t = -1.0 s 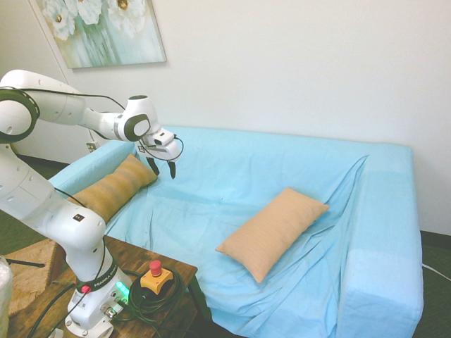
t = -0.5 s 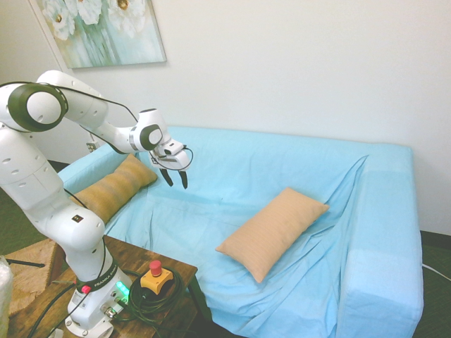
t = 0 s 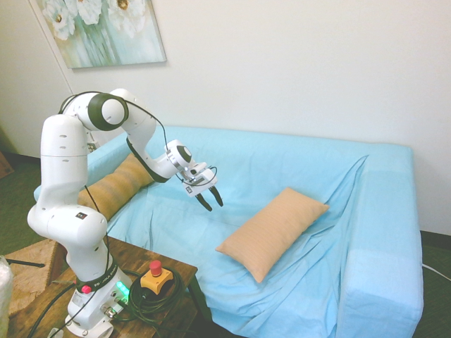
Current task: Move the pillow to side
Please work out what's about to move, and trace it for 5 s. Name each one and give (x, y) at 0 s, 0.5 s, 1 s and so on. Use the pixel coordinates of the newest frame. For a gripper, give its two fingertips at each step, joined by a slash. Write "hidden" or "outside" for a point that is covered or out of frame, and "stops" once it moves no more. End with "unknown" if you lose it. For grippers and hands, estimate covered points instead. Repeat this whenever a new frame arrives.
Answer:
plain peach pillow: (273, 232) (273, 232) (273, 233) (275, 234) (277, 235) (277, 235) (277, 235) (279, 232) (286, 231) (298, 236) (308, 239)
gripper: (222, 203)/(212, 208) (237, 206)/(231, 217) (250, 217)/(243, 228) (259, 224)/(252, 234) (260, 226)/(253, 236) (259, 227)/(254, 233) (259, 229)/(257, 230) (267, 219)/(266, 219) (273, 219)/(271, 219) (294, 233)/(292, 232) (311, 236)/(309, 235)

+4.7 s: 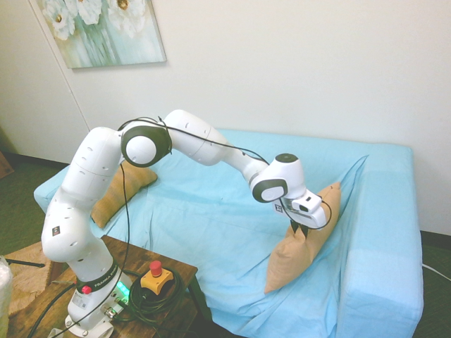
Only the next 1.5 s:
plain peach pillow: (304, 239) (311, 239) (317, 243) (323, 246)
gripper: (302, 237)/(301, 237) (315, 235)/(313, 234) (324, 238)/(322, 237) (333, 243)/(326, 239)

